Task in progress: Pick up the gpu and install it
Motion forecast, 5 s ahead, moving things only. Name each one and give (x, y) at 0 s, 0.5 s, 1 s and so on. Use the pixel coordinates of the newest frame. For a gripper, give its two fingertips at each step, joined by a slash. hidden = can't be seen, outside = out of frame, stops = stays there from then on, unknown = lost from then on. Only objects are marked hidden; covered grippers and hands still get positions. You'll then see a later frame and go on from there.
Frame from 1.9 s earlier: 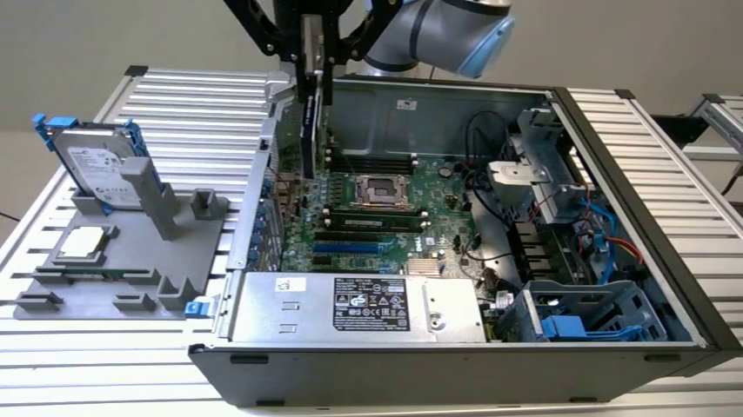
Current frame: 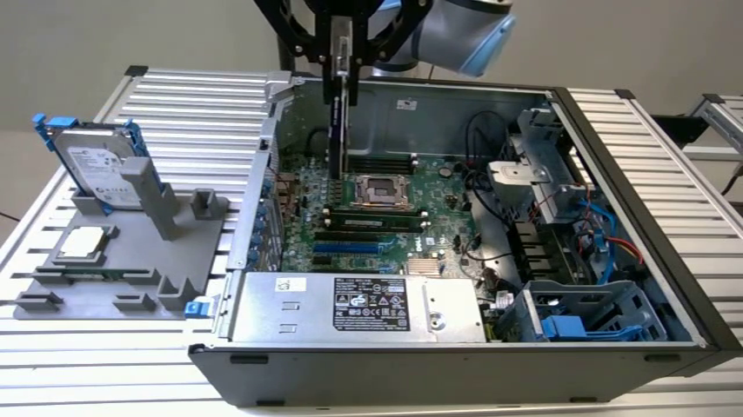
graphics card: (339, 112) (342, 112) (346, 112) (349, 112) (353, 112) (358, 112) (363, 112) (375, 113) (389, 113) (399, 114) (400, 114)
gripper: (340, 99)/(340, 99) (344, 99)/(344, 99) (347, 99)/(347, 99) (347, 99)/(347, 99) (355, 99)/(355, 99) (356, 99)/(356, 99) (363, 99)/(363, 99) (375, 100)/(375, 100) (389, 100)/(389, 100) (400, 100)/(400, 100) (400, 100)/(400, 100)

